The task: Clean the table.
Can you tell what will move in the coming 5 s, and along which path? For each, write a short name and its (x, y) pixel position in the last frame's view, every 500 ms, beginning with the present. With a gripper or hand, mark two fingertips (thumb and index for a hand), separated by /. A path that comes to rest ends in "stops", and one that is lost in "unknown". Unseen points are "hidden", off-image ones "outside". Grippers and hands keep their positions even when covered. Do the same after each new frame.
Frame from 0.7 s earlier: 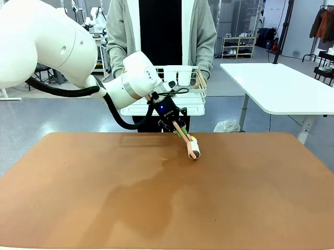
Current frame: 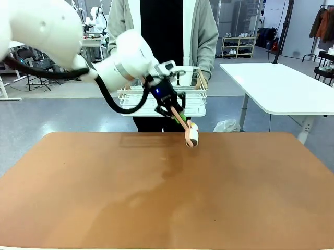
pink lint roller: (188, 130) (125, 125) (62, 120) (47, 119) (45, 119) (45, 119) (45, 119) (45, 119) (45, 119) (47, 118) (54, 111)
white wire dish rack: (163, 93) (164, 93) (164, 93) (164, 93) (164, 94) (165, 97) (166, 121) (168, 146) stops
human hand on the left: (125, 79)/(127, 89) (126, 79)/(129, 89) (127, 79)/(130, 89) (127, 79)/(130, 89) (127, 80)/(129, 90) (128, 81)/(128, 94) (121, 103)/(120, 117) (114, 124)/(112, 140) (115, 117)/(113, 126) (128, 116)/(126, 125) (140, 120)/(142, 129)
human hand on the right: (199, 79)/(196, 88) (200, 79)/(197, 88) (201, 79)/(198, 89) (201, 79)/(197, 89) (202, 80)/(198, 91) (204, 83)/(201, 94) (212, 104)/(211, 117) (220, 124)/(221, 139) (217, 116)/(218, 126) (206, 116)/(206, 124) (193, 118)/(192, 127)
robot's left gripper: (184, 118)/(179, 120) (149, 98)/(145, 100) (59, 105)/(53, 106) (45, 110)/(39, 110) (41, 108)/(36, 108) (41, 108)/(36, 108) (41, 108)/(36, 108) (41, 108)/(36, 108) (41, 108)/(36, 108) (41, 108)/(36, 108) (49, 100)/(43, 102)

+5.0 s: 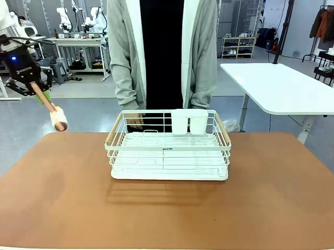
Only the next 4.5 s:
pink lint roller: (54, 111) (59, 114) (65, 124) (70, 139) (67, 146) (66, 148) (66, 154) stops
human hand on the left: (140, 120)/(142, 129) (126, 118)/(126, 126) (131, 116)/(129, 125) (143, 115)/(143, 124) (142, 115)/(141, 124) (138, 115)/(138, 124) stops
human hand on the right: (193, 118)/(192, 127) (185, 115)/(186, 124) (190, 114)/(191, 123) (201, 114)/(201, 123) (199, 114)/(199, 123) (195, 114)/(195, 123) (193, 114)/(193, 123) stops
robot's left gripper: (49, 100)/(43, 102) (54, 101)/(51, 104) (59, 119)/(58, 124) (64, 131)/(63, 135) (62, 131)/(53, 149) (59, 137)/(49, 153) (50, 129)/(37, 147) stops

